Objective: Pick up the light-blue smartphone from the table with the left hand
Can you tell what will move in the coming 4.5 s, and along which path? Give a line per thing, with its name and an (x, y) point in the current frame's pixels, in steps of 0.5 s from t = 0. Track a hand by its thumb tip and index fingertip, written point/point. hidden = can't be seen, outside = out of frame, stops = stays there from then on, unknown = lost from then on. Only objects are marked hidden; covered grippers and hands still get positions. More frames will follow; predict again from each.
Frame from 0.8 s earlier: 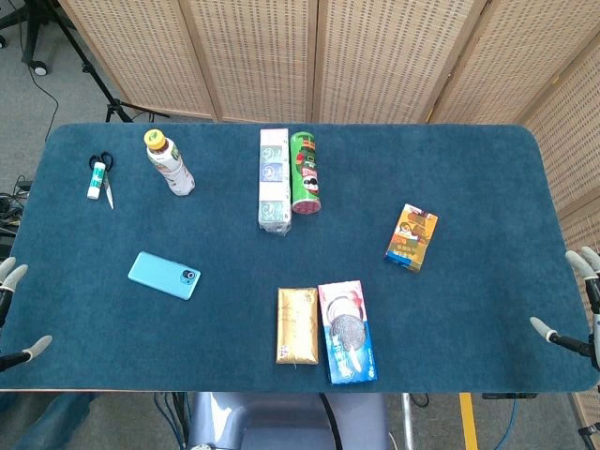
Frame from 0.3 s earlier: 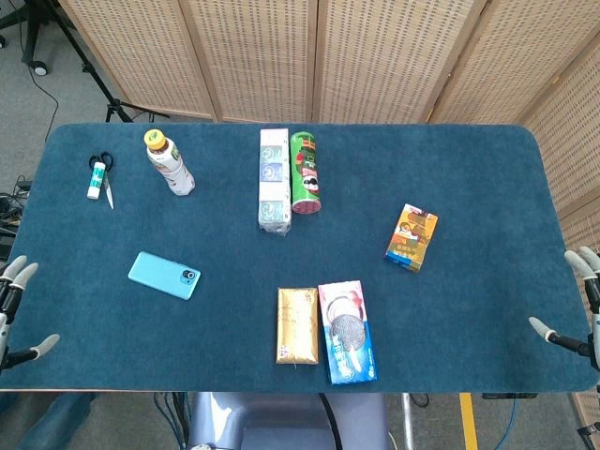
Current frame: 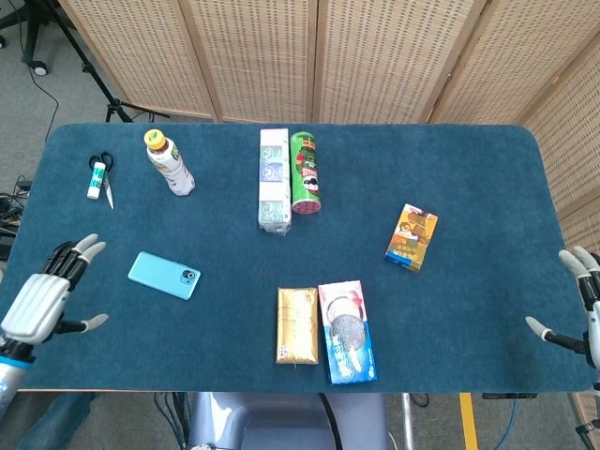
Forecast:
light-blue smartphone: (164, 276) (164, 276) (164, 276) (164, 276) (164, 276) (163, 276) (162, 278) (160, 270) (162, 261) (169, 247)
left robot hand: (107, 316)/(104, 244) (146, 301)/(166, 240) (160, 297)/(181, 242) (168, 294)/(186, 245) (168, 295)/(186, 245) (169, 295)/(183, 254) (167, 295)/(180, 261) (162, 280)/(177, 260) (158, 263)/(178, 228) (153, 246)/(162, 186)

